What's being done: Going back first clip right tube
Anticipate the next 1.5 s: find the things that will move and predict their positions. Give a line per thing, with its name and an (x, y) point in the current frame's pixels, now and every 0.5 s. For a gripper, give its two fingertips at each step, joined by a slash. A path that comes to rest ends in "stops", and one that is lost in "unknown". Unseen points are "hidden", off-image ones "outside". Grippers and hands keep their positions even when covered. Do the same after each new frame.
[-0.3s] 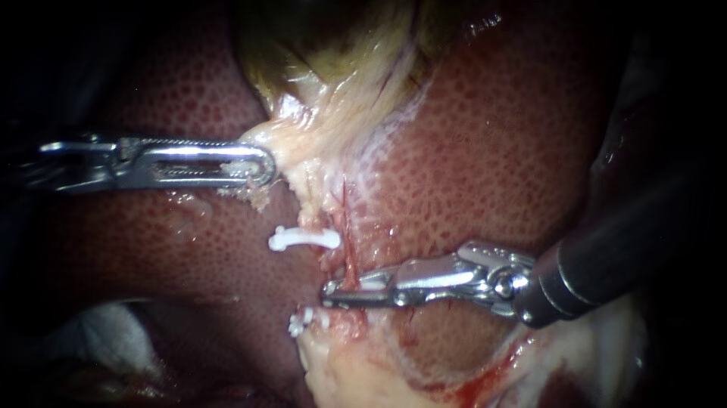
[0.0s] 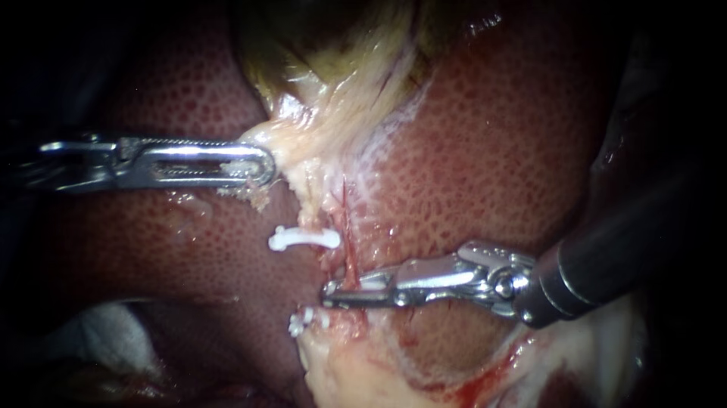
left gripper: (275, 170)/(269, 162) (275, 170)/(269, 162) (295, 176)/(290, 169) (315, 182)/(310, 175)
right gripper: (324, 300)/(328, 287) (331, 292)/(358, 243) (382, 282)/(396, 227) (433, 273)/(434, 211)

